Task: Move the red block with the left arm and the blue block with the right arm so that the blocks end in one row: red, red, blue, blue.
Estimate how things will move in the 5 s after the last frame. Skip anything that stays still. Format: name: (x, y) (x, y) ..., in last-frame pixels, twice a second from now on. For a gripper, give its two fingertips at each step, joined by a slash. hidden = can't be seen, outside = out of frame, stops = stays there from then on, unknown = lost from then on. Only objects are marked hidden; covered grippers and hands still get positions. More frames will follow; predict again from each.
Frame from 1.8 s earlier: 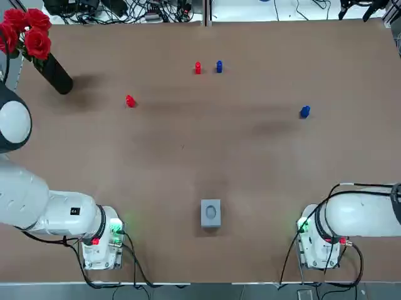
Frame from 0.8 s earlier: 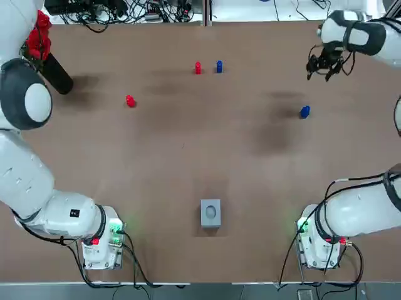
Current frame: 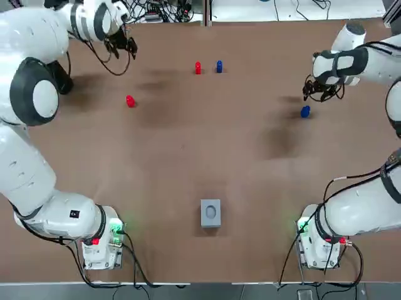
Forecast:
red block: (130, 101) (130, 101) (130, 101) (130, 101) (130, 101) (131, 101) (132, 100) (142, 93) (156, 82) (167, 73) (175, 69)
blue block: (305, 112) (305, 112) (305, 112) (305, 112) (305, 112) (304, 111) (302, 107) (295, 101) (285, 94) (274, 87) (264, 80)
left gripper: (117, 58)/(134, 59) (121, 79)/(136, 79) (124, 93)/(137, 93) (125, 96)/(136, 96) (125, 99)/(134, 99) (126, 101)/(133, 100) (128, 100)/(135, 99) (138, 93)/(145, 92) (153, 81)/(159, 79) (164, 72)/(170, 71) (172, 68)/(178, 67)
right gripper: (305, 100)/(321, 101) (301, 105)/(316, 107) (299, 109)/(312, 110) (301, 108)/(311, 110) (302, 108)/(310, 111) (303, 107)/(309, 110) (301, 104)/(307, 107) (293, 97)/(299, 100) (283, 91)/(290, 94) (272, 83)/(279, 86) (262, 76)/(269, 79)

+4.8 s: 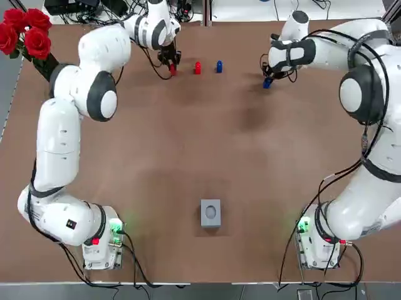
blue block: (268, 82) (260, 76) (255, 73) (250, 72) (246, 71) (244, 71) stops
left gripper: (170, 68)/(176, 67) (174, 67)/(181, 66) (175, 64)/(183, 63) (171, 61)/(184, 61) (157, 48)/(175, 48) (121, 26)/(141, 25) (82, 22)/(105, 20) (65, 21)/(88, 19) (61, 14)/(85, 12) outside outside
right gripper: (266, 79)/(272, 82) (258, 72)/(265, 75) (253, 69)/(259, 71) (247, 68)/(254, 70) (244, 67)/(251, 70) (241, 68)/(248, 70) (240, 69)/(248, 71) (237, 68)/(249, 73) (261, 41)/(279, 48) (307, 17)/(327, 23) (340, 25)/(364, 26)

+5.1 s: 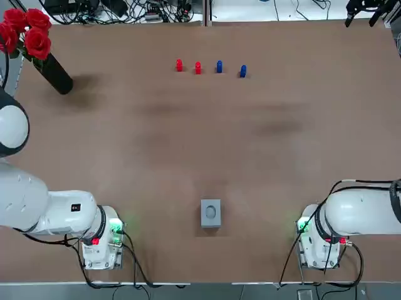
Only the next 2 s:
right gripper: (347, 27)/(371, 26) (354, 22)/(379, 22) (359, 18)/(385, 17) (362, 20)/(388, 19) (365, 23)/(391, 22)

